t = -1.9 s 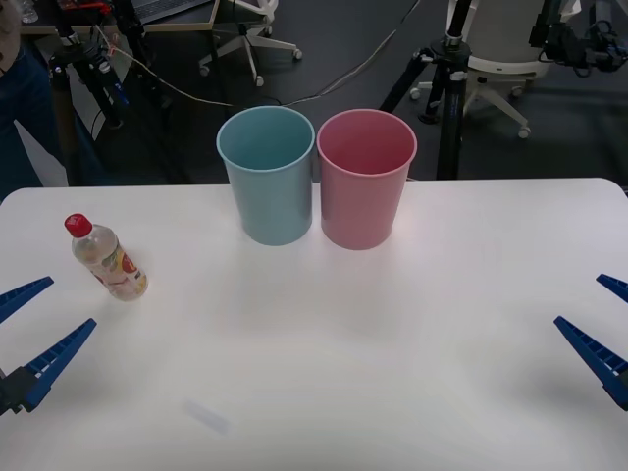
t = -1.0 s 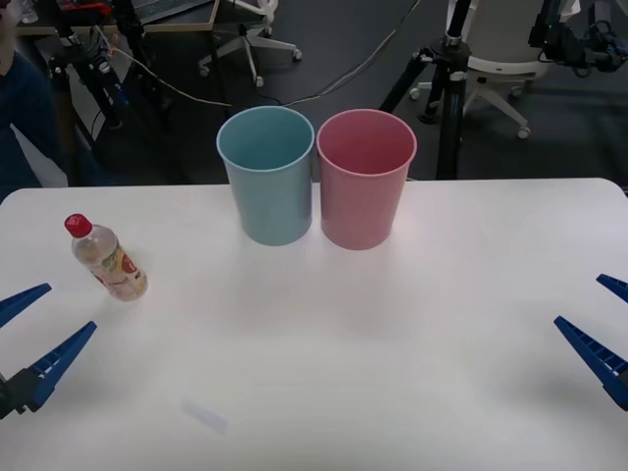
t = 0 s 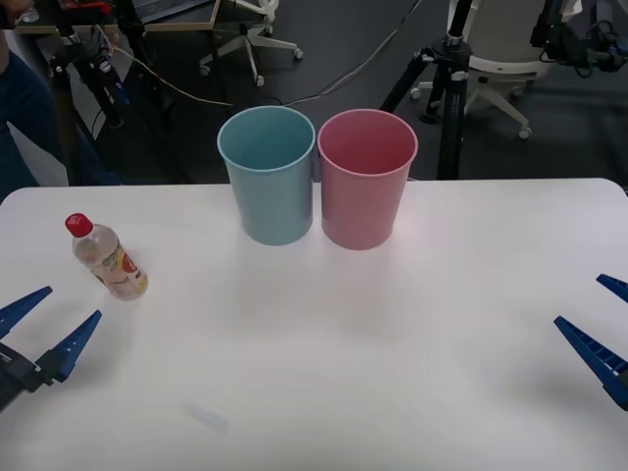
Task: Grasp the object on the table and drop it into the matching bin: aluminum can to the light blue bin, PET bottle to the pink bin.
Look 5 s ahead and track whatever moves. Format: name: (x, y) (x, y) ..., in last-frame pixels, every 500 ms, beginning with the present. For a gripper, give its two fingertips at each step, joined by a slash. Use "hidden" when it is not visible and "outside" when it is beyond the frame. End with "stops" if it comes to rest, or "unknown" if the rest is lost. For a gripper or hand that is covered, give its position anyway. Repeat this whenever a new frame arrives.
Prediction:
PET bottle with red cap: (109, 260) (109, 260) (109, 260) (109, 260) (101, 254) (104, 250) (96, 260) (93, 274) (108, 267) (137, 236) (179, 184)
robot's left gripper: (95, 314)/(49, 292) (109, 287)/(66, 269) (118, 265)/(72, 252) (130, 249)/(83, 240) (126, 242)/(101, 238) (120, 241)/(109, 239) (112, 248)/(101, 245) (109, 266)/(97, 261) (131, 263)/(120, 255) (165, 236)/(154, 226) (214, 188)/(203, 178)

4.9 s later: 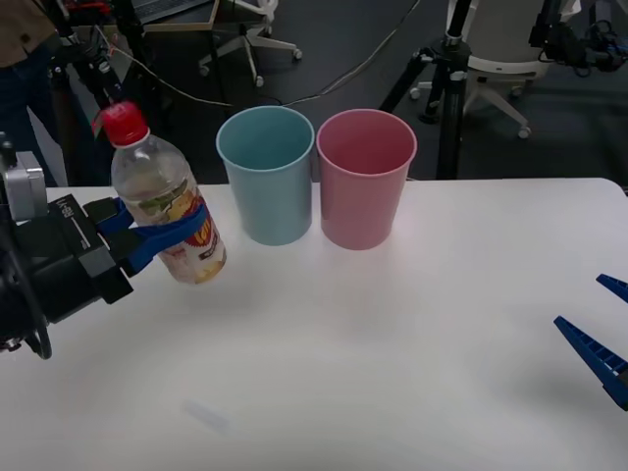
PET bottle with red cap: (166, 201) (214, 136) (259, 81) (307, 52) (343, 41) (370, 60) (376, 62) (385, 117) (367, 163) (358, 174) (360, 176)
robot's left gripper: (198, 201)/(187, 191) (255, 138)/(244, 129) (285, 78)/(274, 71) (337, 36)/(325, 32) (366, 30)/(353, 27) (391, 49)/(379, 47) (396, 55)/(384, 52) (406, 52)/(379, 47) (423, 54)/(367, 44) (425, 52)/(369, 42) (397, 55)/(346, 38)

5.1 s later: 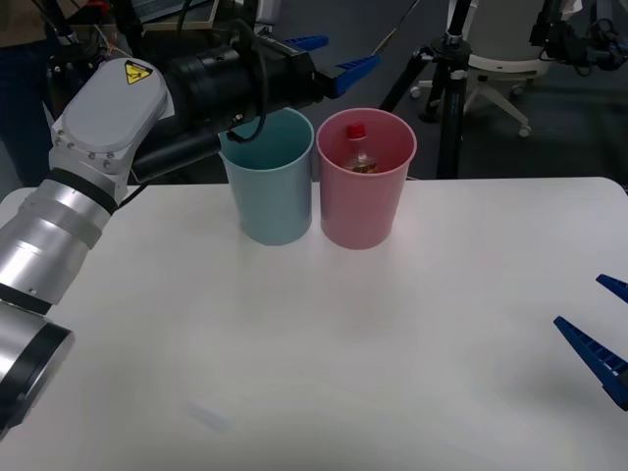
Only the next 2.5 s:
robot's left gripper: (382, 56)/(334, 38) (336, 81)/(299, 54) (280, 131)/(250, 91) (202, 174)/(176, 131) (165, 217)/(133, 175) (139, 274)/(101, 235)

